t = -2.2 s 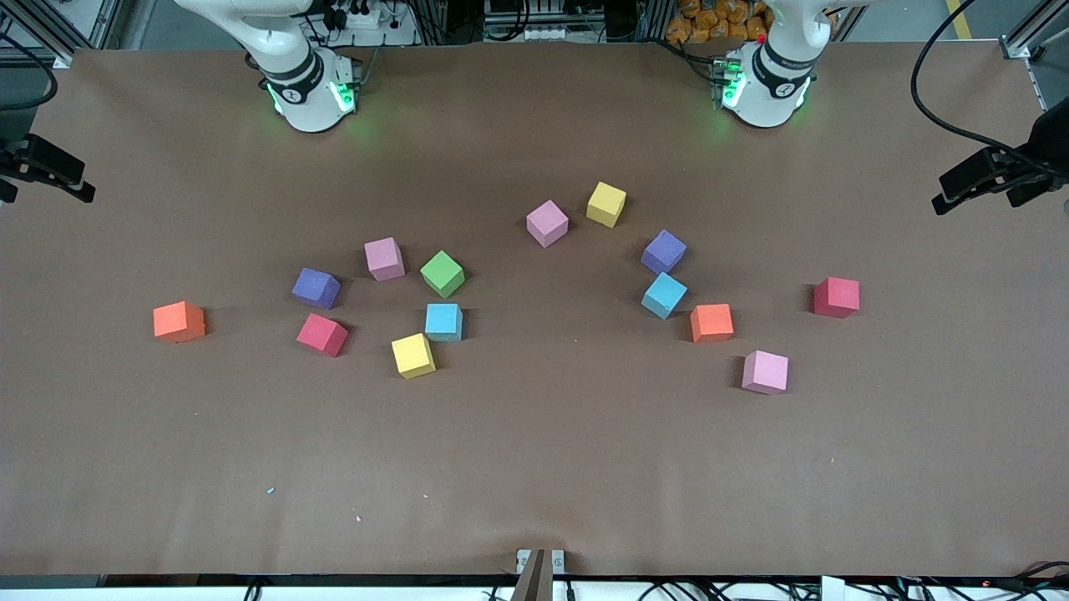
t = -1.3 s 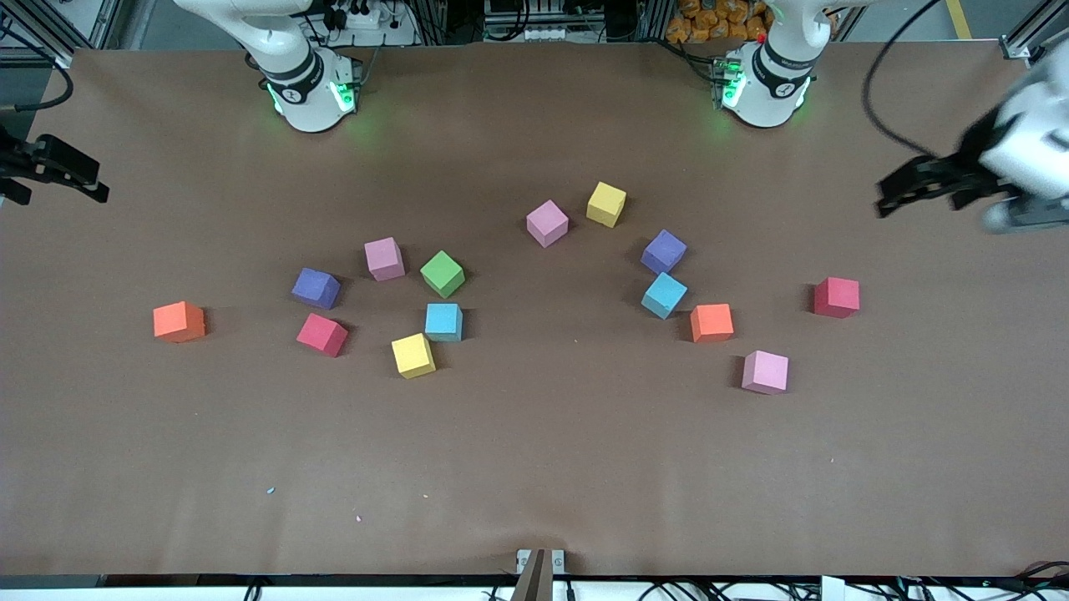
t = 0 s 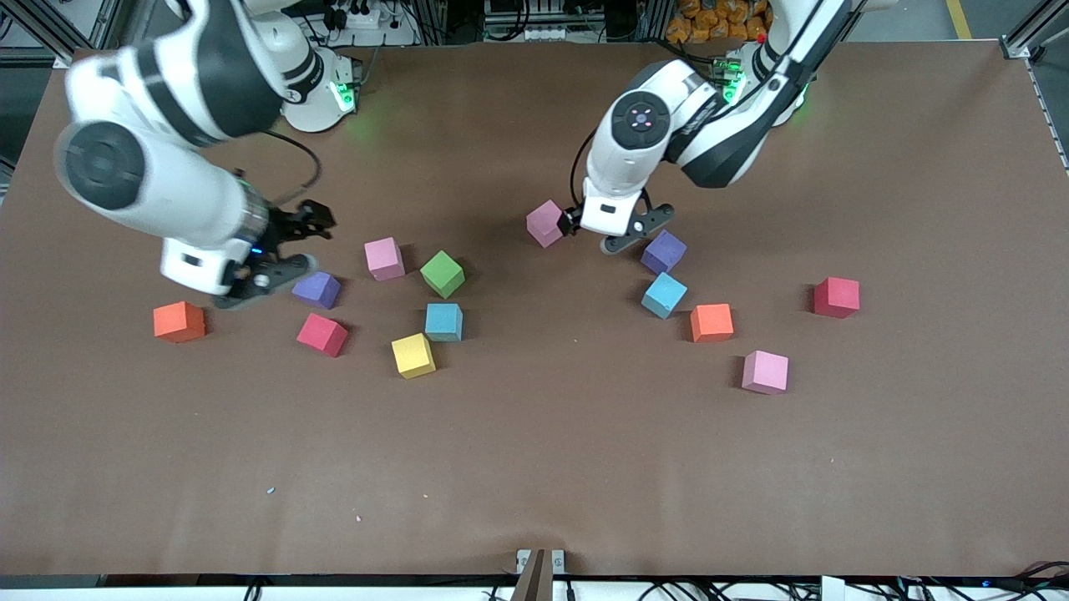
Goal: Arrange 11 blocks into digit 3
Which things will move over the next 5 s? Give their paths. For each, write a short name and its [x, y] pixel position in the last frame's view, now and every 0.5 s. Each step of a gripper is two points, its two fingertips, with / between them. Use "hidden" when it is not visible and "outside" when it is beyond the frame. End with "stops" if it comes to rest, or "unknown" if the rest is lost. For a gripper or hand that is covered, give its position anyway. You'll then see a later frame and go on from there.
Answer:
pink cube: [546, 222] [546, 222] [546, 222] [546, 223] hidden hidden hidden hidden hidden hidden [540, 192]
green cube: [441, 274] [441, 274] [441, 274] [441, 274] [440, 273] [437, 271] [433, 269] hidden [390, 288] stops
robot's left gripper: [573, 232]/[613, 209] [547, 231]/[584, 208] [538, 231]/[570, 206] [535, 236]/[567, 212] [536, 237]/[560, 221] [520, 215]/[547, 210] [523, 193]/[549, 194] [521, 186]/[546, 188] [526, 196]/[551, 195] [518, 200]/[557, 198] [529, 206]/[572, 199]
robot's right gripper: [273, 259]/[326, 234] [364, 285]/[409, 257] [399, 303]/[438, 276] [420, 293]/[455, 267] [423, 287]/[457, 262] [428, 287]/[454, 268] [415, 278]/[436, 258] [384, 295]/[397, 271] stops

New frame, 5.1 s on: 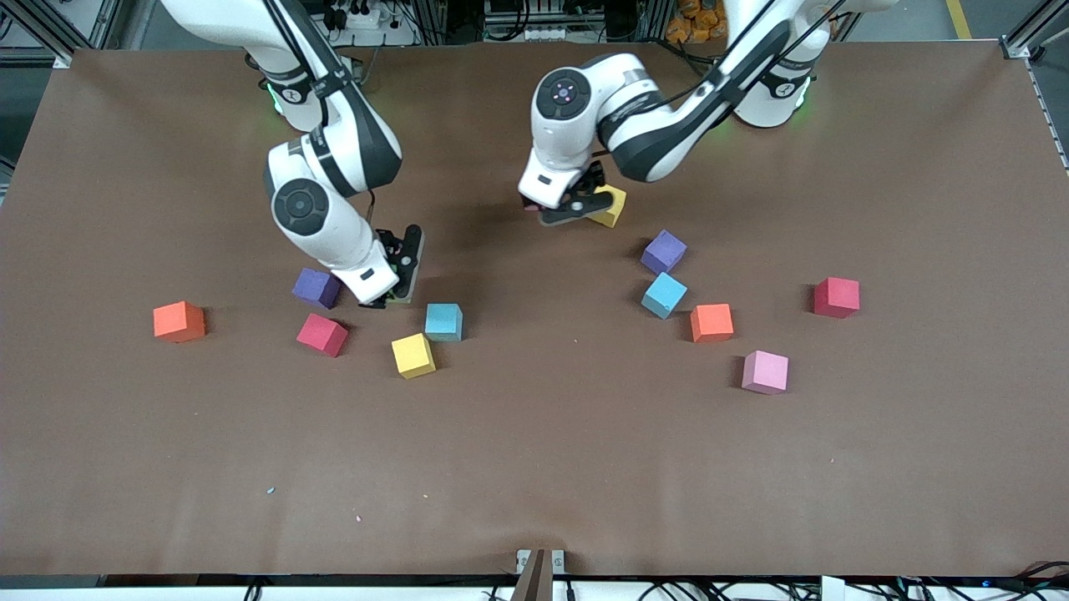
green cube: [396, 285] [430, 253] [464, 220] [495, 191] [499, 193] [503, 195] [507, 192] stops
yellow cube: [606, 204] [606, 204] [606, 204] [606, 204] [606, 204] [606, 204] [600, 206] [592, 205] [584, 204] [579, 199] [576, 194]
robot's left gripper: [542, 208]/[585, 195] [598, 219]/[630, 189] [595, 218]/[620, 186] [599, 216]/[620, 184] [598, 216]/[618, 185] [600, 214]/[613, 192] [597, 219]/[605, 199] [592, 217]/[596, 195] [584, 212]/[586, 191] [578, 209]/[578, 187] [577, 204]/[576, 182]
robot's right gripper: [390, 296]/[395, 270] [440, 266]/[440, 241] [476, 223]/[475, 199] [494, 199]/[494, 176] [497, 201]/[498, 179] [501, 206]/[503, 184] [507, 201]/[508, 179] [512, 203]/[514, 179] [515, 201]/[518, 164] [474, 220]/[487, 180] [418, 280]/[445, 242]

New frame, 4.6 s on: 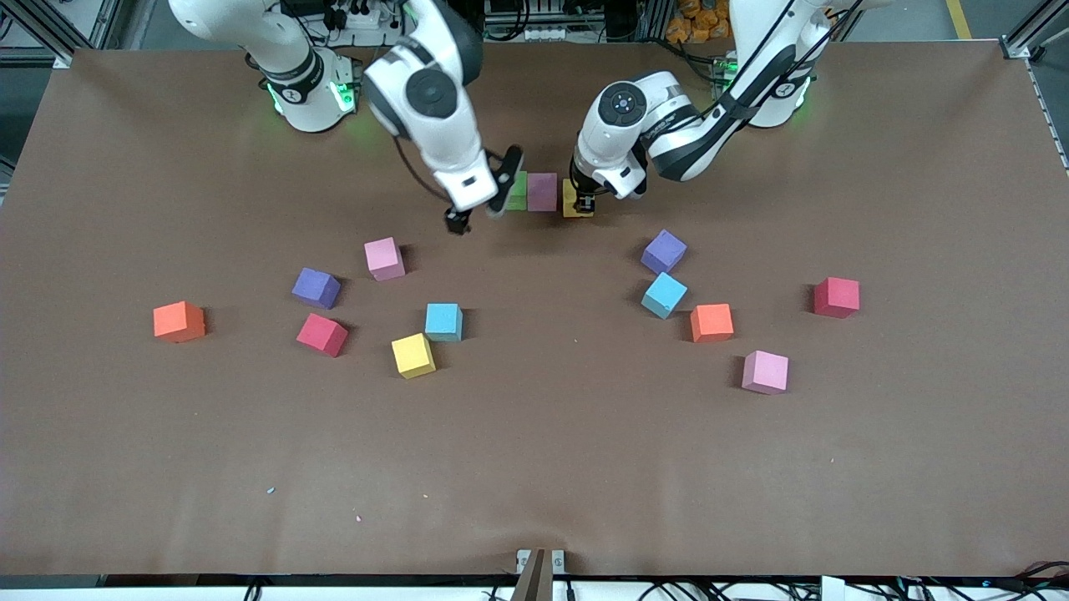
light blue cube: [443, 322] [443, 322] [443, 322] [443, 322] [443, 322] [443, 322] [448, 324] [475, 283] [503, 240] [506, 228] [508, 224]
robot's left gripper: [578, 208]/[578, 186] [576, 204]/[576, 182] [576, 204]/[575, 182] [572, 203]/[571, 181] [571, 203]/[570, 180] [573, 212]/[572, 174] [574, 209]/[574, 170] [612, 242]/[623, 202] [651, 264]/[679, 230] stops
robot's right gripper: [466, 228]/[481, 188] [416, 286]/[444, 248] [409, 321]/[447, 294] [409, 323]/[453, 312] [412, 324]/[455, 320] [424, 324]/[467, 323] [434, 326]/[460, 325] [465, 297]/[491, 294] [490, 241]/[514, 239] [492, 234]/[515, 234] [496, 228]/[519, 229]

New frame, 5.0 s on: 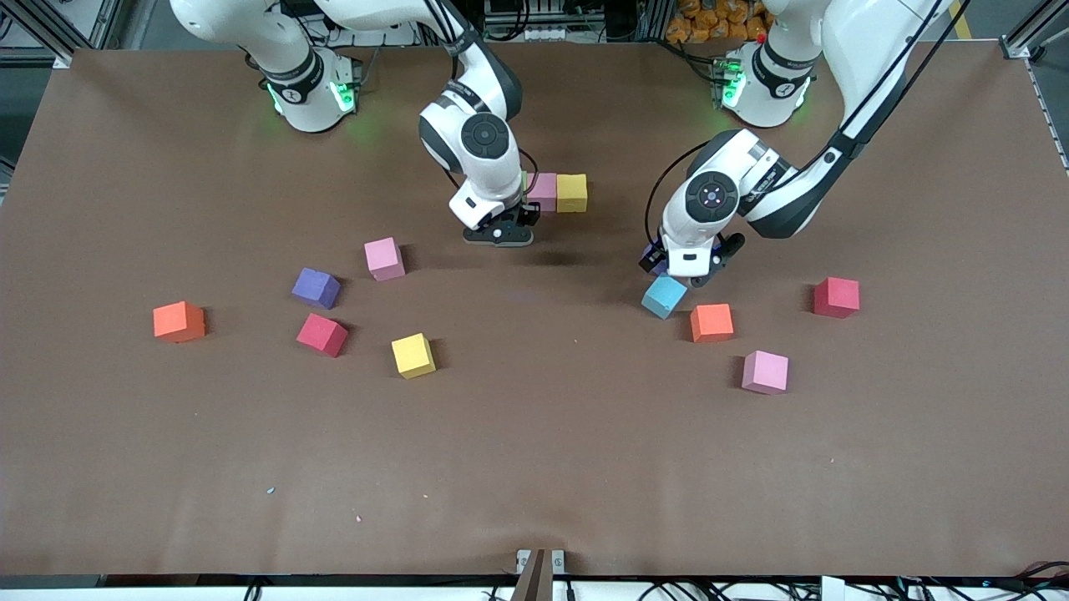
purple cube: [663, 252] [663, 252] [663, 254] [660, 266] [655, 283] [654, 290] [651, 289] stops
light blue cube: [663, 296] [663, 296] [664, 296] [664, 303] [663, 320] [662, 324] [662, 319] stops
robot's left gripper: [652, 262]/[681, 231] [654, 265]/[681, 235] [657, 269]/[678, 241] [656, 279]/[669, 256] [655, 296]/[664, 272] [655, 304]/[664, 278] [650, 300]/[657, 274] stops
robot's right gripper: [496, 228]/[519, 228] [496, 225]/[519, 226] [498, 223]/[521, 224] [500, 221]/[523, 221] [499, 220]/[522, 221] [498, 219]/[521, 219] [493, 212]/[532, 213] [485, 216]/[530, 219] [437, 270]/[484, 267] [403, 332]/[450, 317] [390, 363]/[433, 343]

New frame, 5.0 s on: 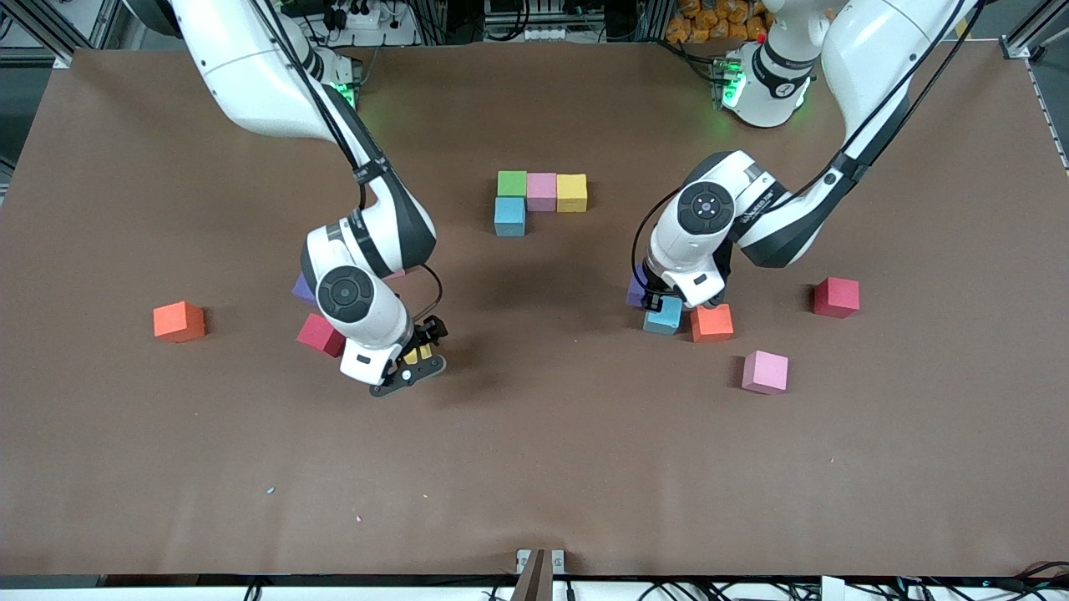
purple cube: [645, 289] [645, 289] [645, 289] [641, 291] [638, 293] [630, 289] [615, 279] [602, 271] [595, 267] [589, 262] [581, 257]
yellow cube: [413, 356] [413, 356] [415, 354] [454, 321] [493, 288] [511, 265] [512, 254] [510, 248] stops
robot's left gripper: [647, 303]/[652, 276] [647, 303]/[652, 276] [646, 302]/[651, 276] [645, 308]/[648, 281] [644, 309]/[644, 281] [634, 302]/[633, 275] [619, 294]/[618, 267] [604, 285]/[602, 258] [601, 281]/[600, 255] [597, 279]/[597, 252] [584, 270]/[581, 244]
robot's right gripper: [389, 362]/[432, 342] [393, 373]/[435, 354] [396, 373]/[426, 360] [434, 347]/[459, 339] [485, 297]/[510, 294] [496, 272]/[520, 269] [498, 264]/[521, 262] [495, 257]/[519, 255] [495, 256]/[519, 255] [486, 251]/[529, 247] [424, 274]/[471, 269]

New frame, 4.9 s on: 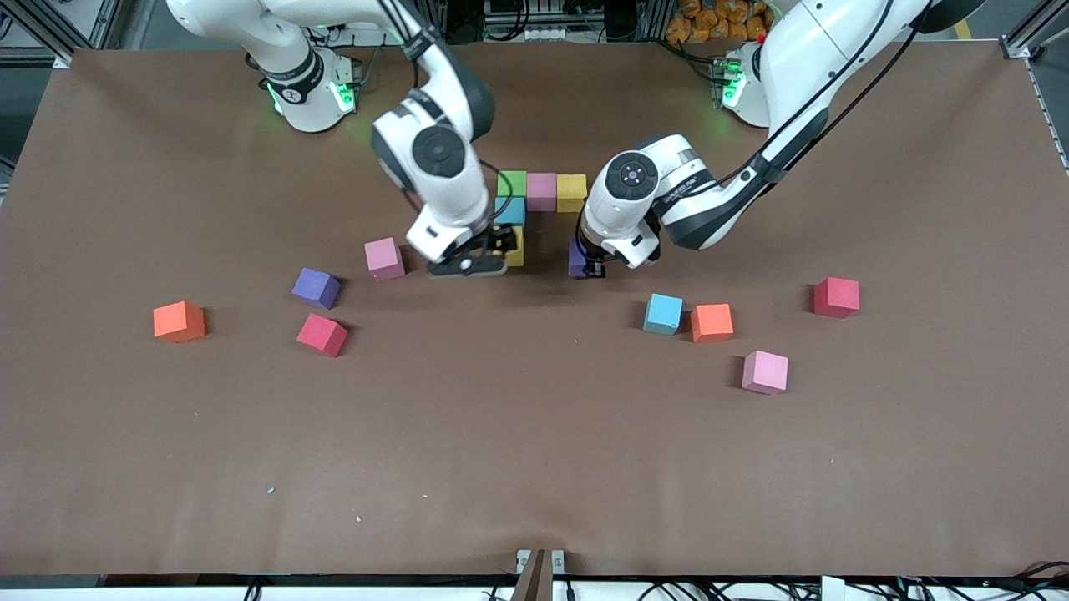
purple cube: [585, 259] [573, 252] [562, 257] [554, 251] [550, 255] [543, 254] stops
red cube: [322, 334] [322, 334] [322, 334] [322, 334] [322, 334] [322, 334] [322, 334] [334, 334] [374, 328] [407, 317] [427, 308]
robot's left gripper: [588, 271]/[586, 245] [577, 266]/[574, 240] [565, 271]/[563, 246] [556, 266]/[554, 240] [553, 269]/[551, 244] [546, 269]/[544, 244] stops
robot's right gripper: [453, 260]/[499, 256] [351, 310]/[397, 301] [317, 323]/[363, 311] [299, 326]/[344, 328] [299, 330]/[340, 341] [287, 336]/[327, 351] [294, 333]/[333, 347] [313, 334]/[338, 342] [360, 335]/[388, 338] [391, 320]/[419, 320] [412, 313]/[441, 311]

